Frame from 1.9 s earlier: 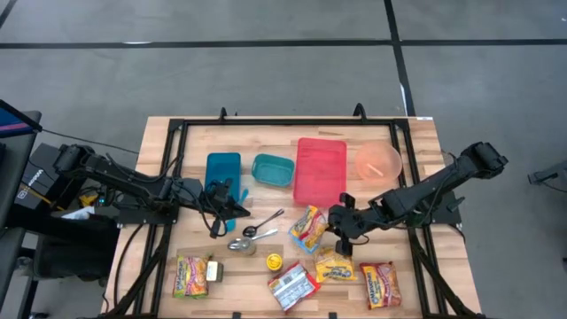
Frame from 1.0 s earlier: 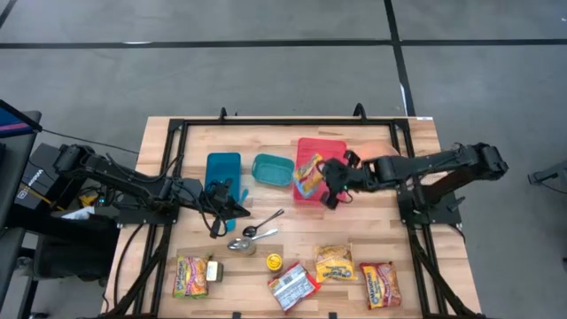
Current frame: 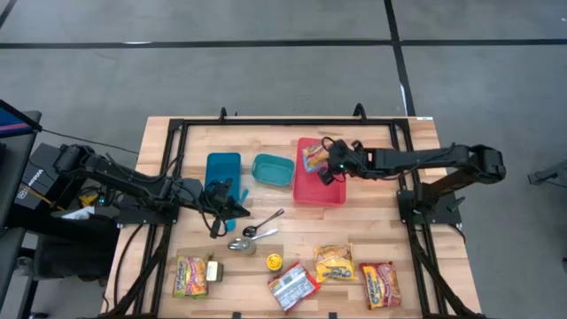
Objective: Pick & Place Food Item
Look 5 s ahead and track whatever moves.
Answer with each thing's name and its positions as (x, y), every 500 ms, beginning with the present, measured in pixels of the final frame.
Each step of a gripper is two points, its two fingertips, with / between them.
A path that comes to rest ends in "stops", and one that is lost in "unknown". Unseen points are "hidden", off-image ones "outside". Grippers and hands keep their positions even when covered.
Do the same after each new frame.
robot's right gripper: (327, 159)/(328, 158) (324, 157)/(325, 157) (322, 162)/(323, 161) (325, 164)/(328, 162) (325, 170)/(334, 164) (329, 171)/(338, 165) (326, 176)/(332, 169) (327, 197)/(330, 192) (345, 215)/(348, 210) (357, 219)/(361, 215) (360, 232)/(363, 228)

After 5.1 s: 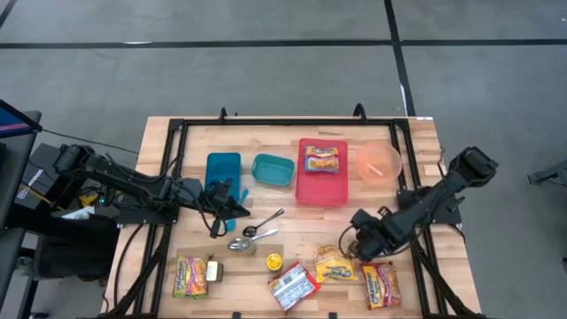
robot's right gripper: (361, 234)/(364, 230) (364, 237)/(368, 233) (364, 231)/(367, 228) (357, 242)/(360, 240) (351, 248)/(358, 242) (341, 253)/(349, 247) (339, 256)/(346, 249) (341, 255)/(345, 250) (341, 254)/(344, 251) (339, 251)/(341, 248) (336, 245)/(337, 243)

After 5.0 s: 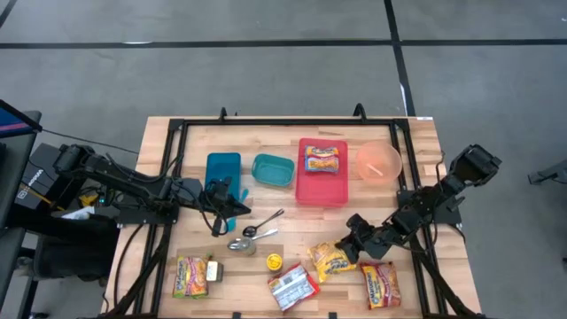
yellow ramen packet: (330, 260) (327, 253) (325, 252) (325, 243) (325, 217) (324, 187) (328, 168) (326, 170) (320, 172) stops
robot's right gripper: (336, 245)/(337, 243) (331, 238)/(333, 236) (332, 237)/(332, 237) (330, 231)/(330, 231) (332, 216)/(332, 215) (336, 179)/(337, 179) (339, 160)/(339, 160) (334, 164)/(335, 163) (326, 167)/(327, 167) stops

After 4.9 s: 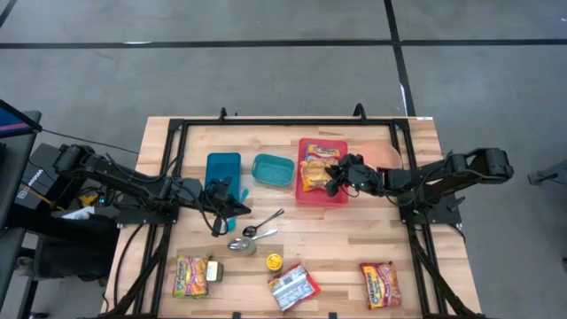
robot's left gripper: (251, 211)/(251, 211) (251, 211)/(251, 211) (251, 211)/(251, 211) (252, 211)/(252, 211) (250, 218)/(250, 218) (249, 220)/(249, 220) (254, 228)/(254, 228) (269, 241)/(269, 241) (267, 252)/(267, 252) (274, 256)/(274, 256) (276, 257)/(276, 257)
robot's right gripper: (325, 169)/(327, 167) (324, 171)/(330, 166) (327, 166)/(334, 160) (330, 181)/(333, 173) (331, 199)/(333, 191) stops

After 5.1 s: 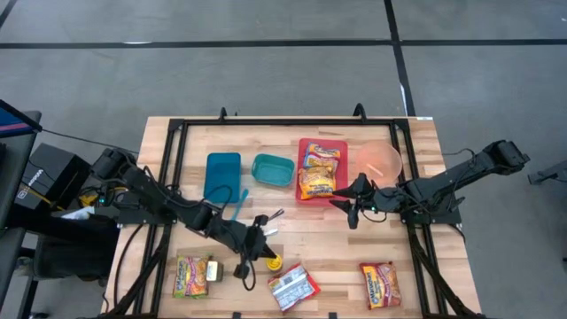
robot's left gripper: (277, 256)/(277, 256) (277, 248)/(275, 257) (277, 244)/(272, 260) (281, 247)/(276, 262) (280, 251)/(275, 267) (284, 244)/(280, 264) (286, 247)/(281, 267) (283, 246)/(278, 266) (280, 247)/(275, 266) stops

